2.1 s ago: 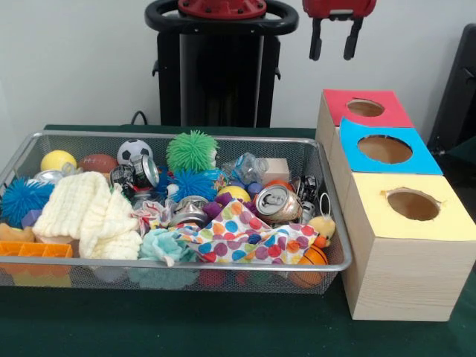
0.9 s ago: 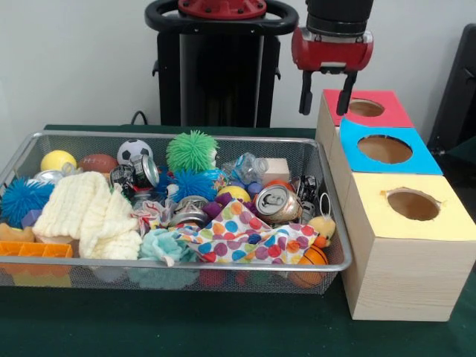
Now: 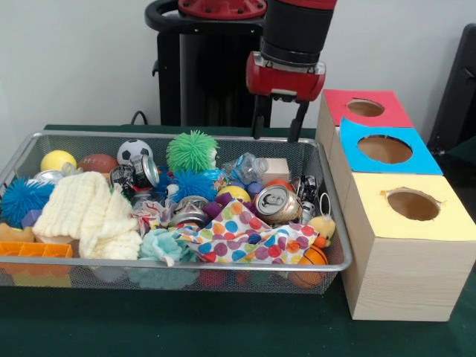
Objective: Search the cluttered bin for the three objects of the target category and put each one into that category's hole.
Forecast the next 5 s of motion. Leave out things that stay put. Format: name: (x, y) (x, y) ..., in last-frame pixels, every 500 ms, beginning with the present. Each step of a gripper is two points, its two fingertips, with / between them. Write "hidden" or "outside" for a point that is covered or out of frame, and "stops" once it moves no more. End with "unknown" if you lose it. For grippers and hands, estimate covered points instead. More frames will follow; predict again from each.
gripper: (278, 142)/(251, 139) (252, 151)/(225, 147) (216, 168)/(190, 163) (226, 161)/(202, 157) (243, 147)/(220, 144) (256, 145)/(233, 143) (271, 151)/(248, 150) (281, 155)/(257, 155) (284, 158)/(260, 157) (280, 161)/(257, 160) (266, 159)/(243, 159)

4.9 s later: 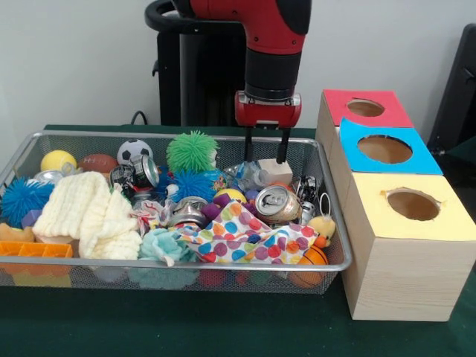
wooden cube: (275, 173) (275, 172) (275, 172) (276, 172) (279, 172) (284, 172) stops
gripper: (272, 161)/(248, 160) (261, 159)/(238, 159) (257, 161)/(234, 161) (254, 163)/(231, 164) (251, 167)/(228, 168) (251, 170)/(229, 171) (251, 171)/(229, 172) (250, 171)/(231, 172) (250, 171)/(231, 172) (250, 171)/(231, 172) (250, 166)/(235, 166)

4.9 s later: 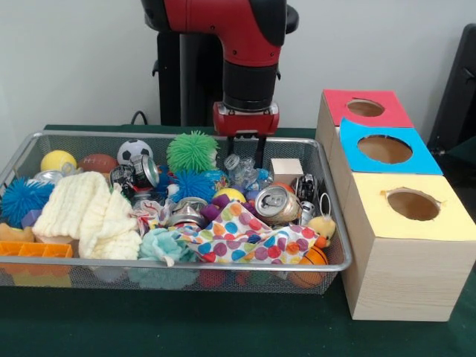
clear plastic bottle with blue label: (248, 174) (261, 163) (261, 173) (256, 173) (256, 173) (256, 173) (256, 173) (256, 173) (256, 173) (255, 174) (253, 176)
gripper: (251, 169)/(233, 170) (255, 152)/(255, 152) (272, 135)/(272, 135) (275, 136)/(275, 136) (288, 138)/(263, 139) (288, 141)/(263, 142) (278, 149)/(254, 149) (257, 155)/(233, 152) (258, 156)/(234, 151) (257, 162)/(234, 156) (253, 173)/(231, 167)

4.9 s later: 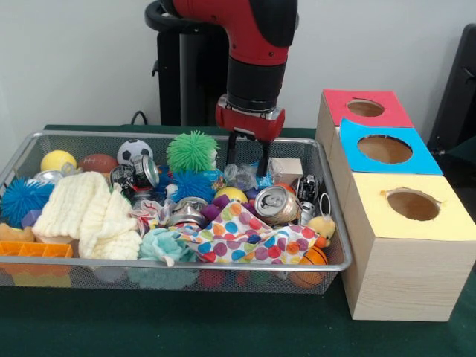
clear plastic bottle with blue label: (253, 176) (254, 177) (254, 178) (254, 177) (259, 172) (284, 147) (304, 119) (302, 106) (341, 94) (357, 97) (349, 116)
gripper: (254, 172)/(231, 166) (253, 181)/(231, 175) (252, 182)/(232, 176) (253, 181)/(232, 175) (255, 179)/(234, 173) (279, 152)/(257, 147) (302, 116)/(279, 113) (299, 104)/(274, 101) (343, 89)/(317, 88) (357, 91)/(332, 90) (347, 114)/(321, 112)

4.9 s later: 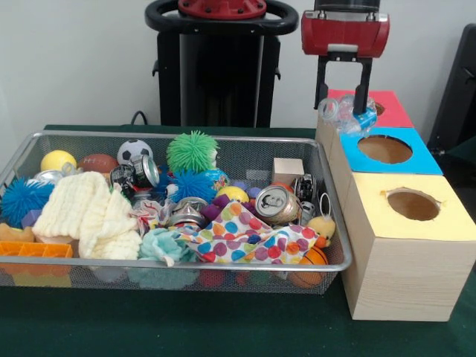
clear plastic bottle with blue label: (348, 115) (355, 123) (359, 127) (354, 140) (360, 144) (370, 144) (376, 147) (380, 148) stops
gripper: (347, 113)/(321, 111) (356, 122)/(330, 121) (359, 123)/(334, 121) (352, 140)/(327, 139) (358, 142)/(336, 141) (369, 140)/(347, 140) (373, 142)/(351, 142) (382, 141)/(353, 140) (378, 139)/(349, 138) stops

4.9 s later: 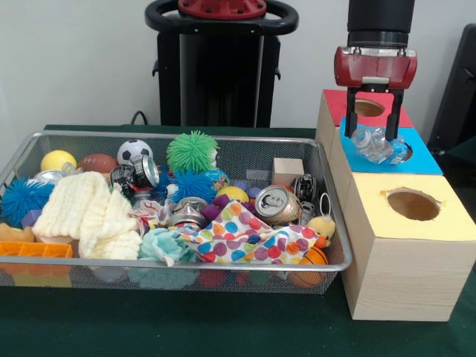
gripper: (380, 138)/(351, 136) (380, 138)/(352, 136) (380, 137)/(351, 135) (381, 137)/(352, 135) (380, 137)/(352, 135) (382, 135)/(353, 133) (384, 123)/(355, 121) (382, 117)/(353, 116) (383, 115)/(355, 114) (378, 116)/(348, 114) (340, 126)/(310, 123)

